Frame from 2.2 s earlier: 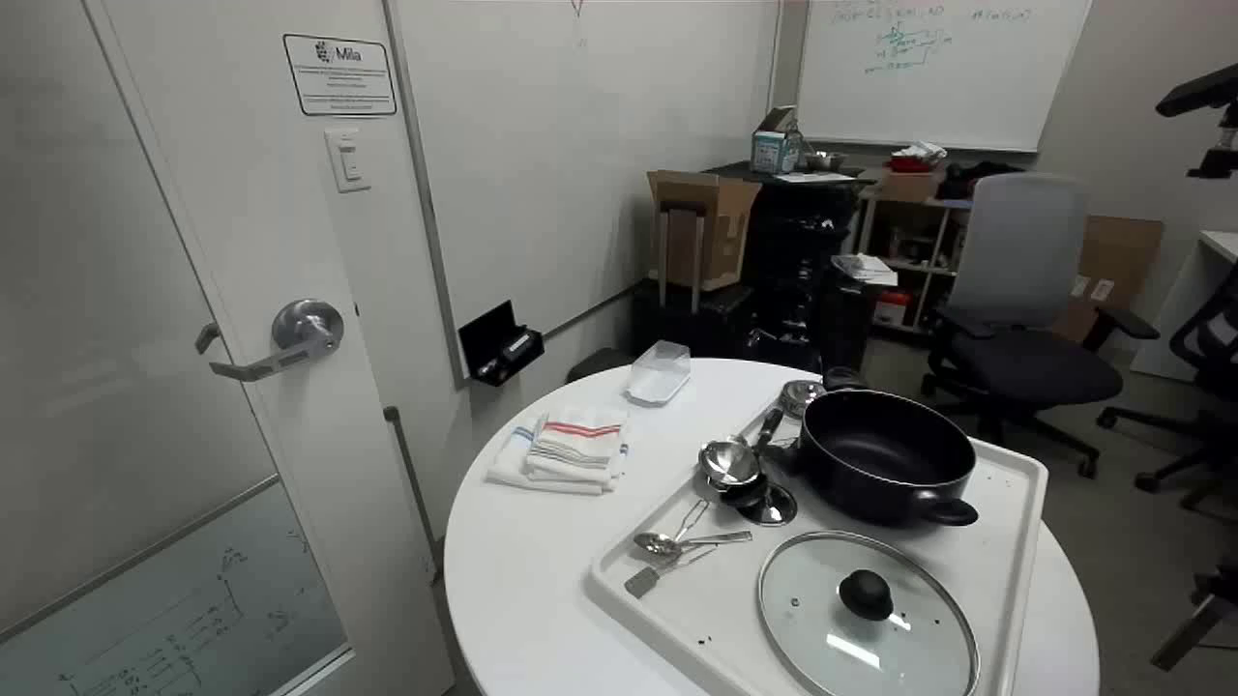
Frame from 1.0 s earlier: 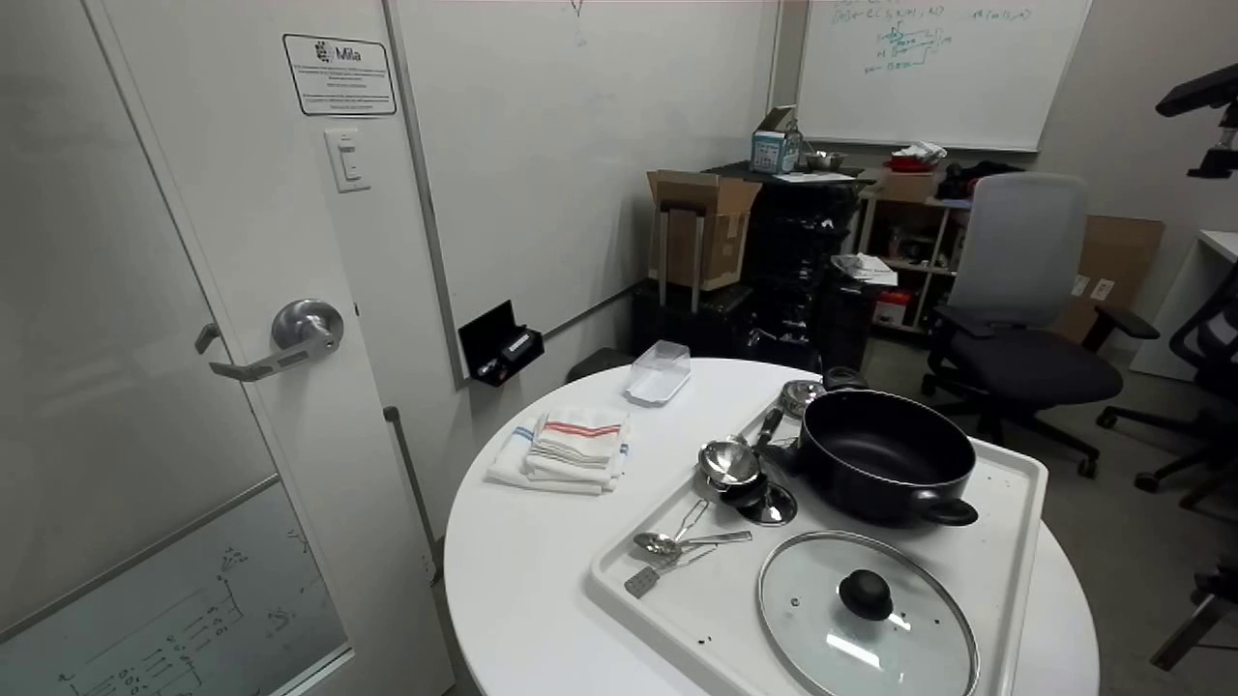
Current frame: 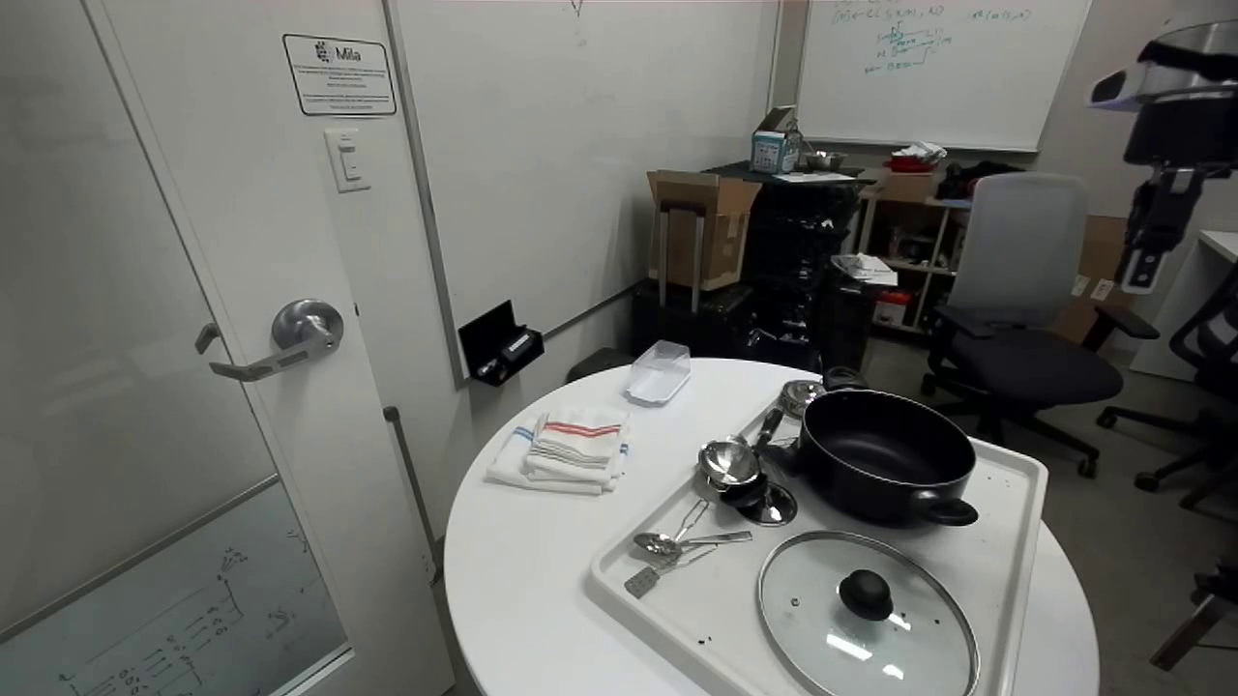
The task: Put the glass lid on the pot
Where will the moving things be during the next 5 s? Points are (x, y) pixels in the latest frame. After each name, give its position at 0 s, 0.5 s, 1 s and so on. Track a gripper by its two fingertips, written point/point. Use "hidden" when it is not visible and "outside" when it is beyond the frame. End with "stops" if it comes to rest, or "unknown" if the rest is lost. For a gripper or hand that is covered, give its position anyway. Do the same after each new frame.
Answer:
gripper: (1124, 283)/(1131, 293) (1003, 323)/(1001, 344) (932, 340)/(924, 361) (924, 345)/(916, 366) (924, 345)/(915, 367) (924, 345)/(915, 367) (917, 378)/(914, 405) (905, 430)/(912, 475) (896, 489)/(914, 550) (897, 539)/(922, 605) (874, 547)/(897, 613)

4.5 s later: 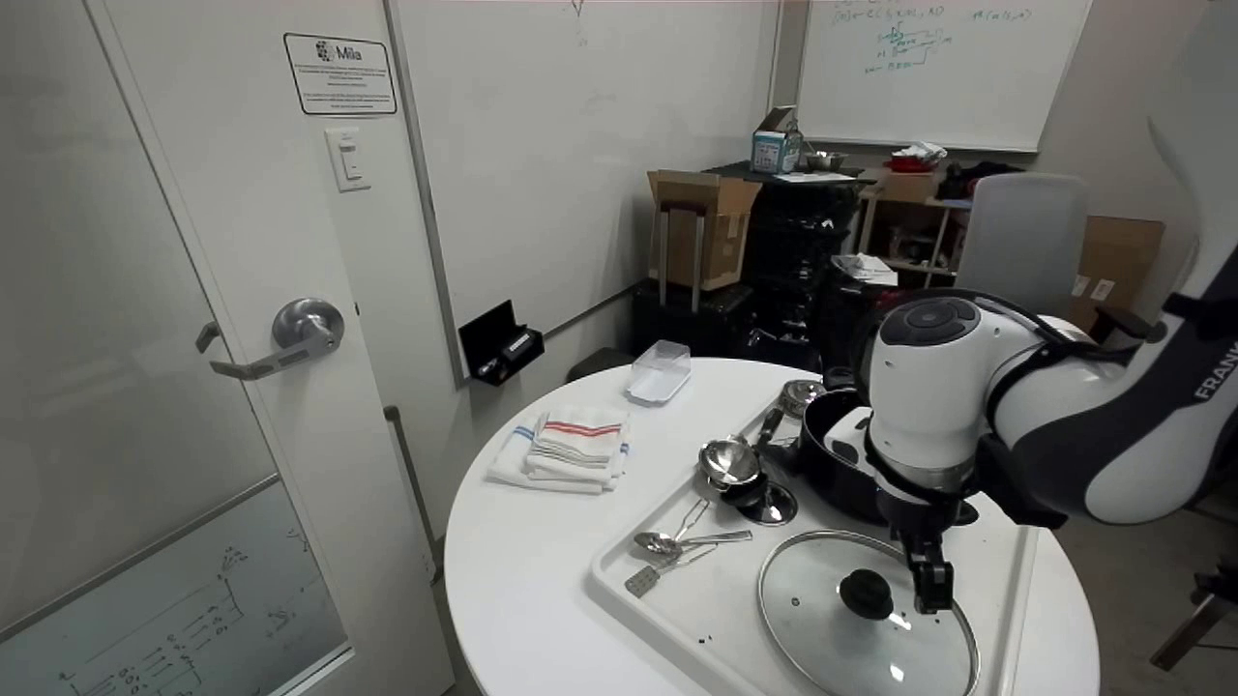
glass lid with black knob: (867, 615) (867, 615) (866, 614) (865, 613) (862, 609) (852, 593) (841, 577) (846, 546) (869, 497) (890, 454) (900, 430)
gripper: (896, 540)/(921, 607) (873, 547)/(896, 613) (863, 558)/(884, 613) (862, 570)/(876, 605) (863, 571)/(878, 606) (864, 564)/(880, 600) (848, 534)/(864, 570) (841, 504)/(856, 540) (865, 457)/(878, 489) (898, 411)/(905, 438) (908, 390)/(909, 411)

